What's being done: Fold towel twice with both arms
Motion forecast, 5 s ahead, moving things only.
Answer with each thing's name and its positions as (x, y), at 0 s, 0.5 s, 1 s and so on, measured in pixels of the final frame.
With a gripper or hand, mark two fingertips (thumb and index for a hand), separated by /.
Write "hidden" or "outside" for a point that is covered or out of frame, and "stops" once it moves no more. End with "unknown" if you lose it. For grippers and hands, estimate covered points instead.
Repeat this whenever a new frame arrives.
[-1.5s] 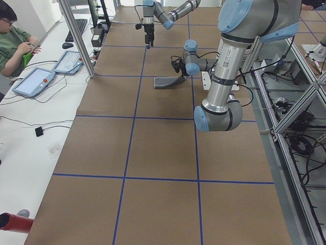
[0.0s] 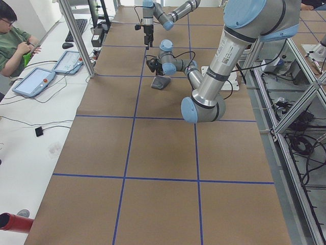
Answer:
grey and pink towel: (160, 83) (160, 84) (159, 85) (158, 85) (157, 86) stops
robot's left gripper: (157, 75)/(157, 74) (156, 79)/(156, 79) (155, 79)/(155, 79) (154, 81)/(154, 81) (153, 82)/(153, 81) (152, 84)/(152, 83) (150, 87)/(148, 84) (148, 88)/(143, 81) (153, 86)/(146, 77) (155, 84)/(148, 75) (154, 86)/(147, 78)

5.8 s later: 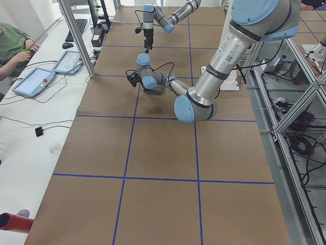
human hand on the left: (29, 52)/(31, 55) (22, 48)/(25, 50) (14, 43)/(20, 46) (8, 39)/(12, 42) (2, 35)/(4, 39) (1, 39)/(3, 42) (1, 42)/(2, 44) (1, 42)/(2, 44) (1, 40)/(3, 42) (2, 37)/(5, 39) (4, 34)/(7, 37)
robot's left gripper: (144, 91)/(137, 83) (145, 87)/(138, 79) (149, 84)/(142, 74) (145, 99)/(140, 88) (137, 128)/(136, 115) (130, 154)/(134, 139) (129, 169)/(134, 152) (136, 178)/(141, 160) (144, 174)/(146, 156) stops
robot's right gripper: (148, 53)/(151, 49) (148, 52)/(151, 49) (147, 52)/(150, 49) (143, 45)/(146, 41) (144, 32)/(144, 27) (149, 20)/(149, 15) (152, 14)/(152, 10) (158, 8)/(158, 4) (161, 5)/(161, 2) (164, 3)/outside (166, 2)/outside

